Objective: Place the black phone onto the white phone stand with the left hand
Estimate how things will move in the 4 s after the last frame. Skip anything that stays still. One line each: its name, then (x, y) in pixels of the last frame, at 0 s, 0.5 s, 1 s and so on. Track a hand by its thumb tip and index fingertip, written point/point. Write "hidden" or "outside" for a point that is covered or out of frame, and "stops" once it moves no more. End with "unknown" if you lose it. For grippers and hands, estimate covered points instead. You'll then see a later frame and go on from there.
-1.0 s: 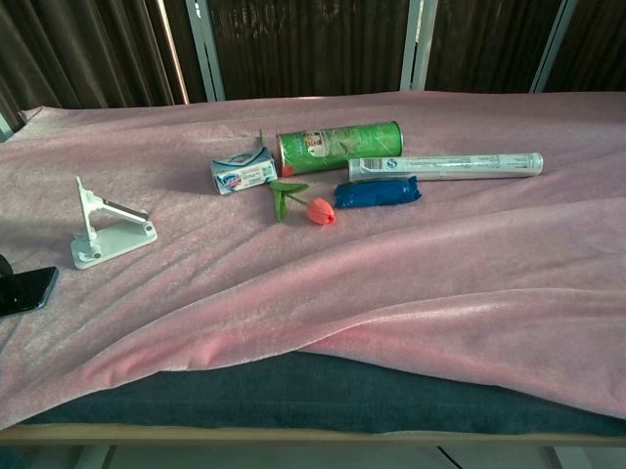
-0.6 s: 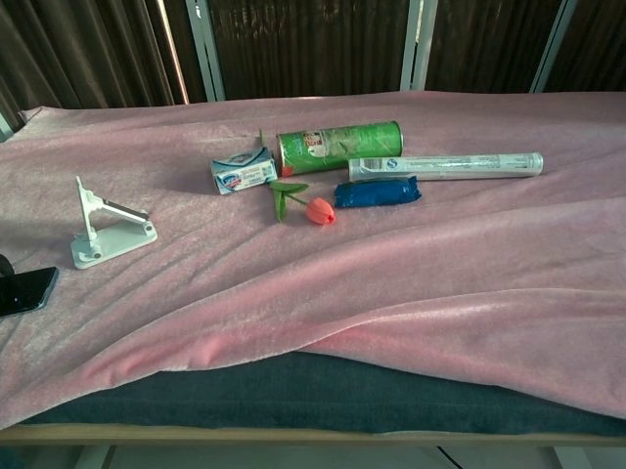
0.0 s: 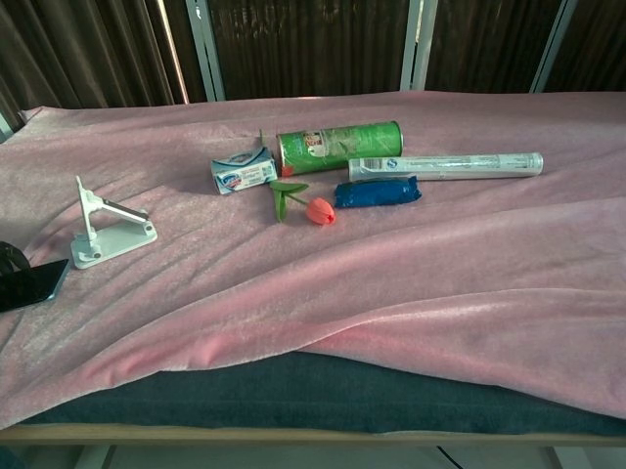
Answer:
black phone: (23, 287) hidden (30, 145) (65, 170) (76, 175) (81, 184) (79, 192) stops
left robot hand: (0, 312)/(28, 268) outside (46, 168)/(39, 133) (78, 190)/(68, 141) (88, 192)/(74, 146) (95, 197)/(79, 155) (95, 207)/(80, 167) (102, 210)/(79, 158) (84, 194)/(48, 133)

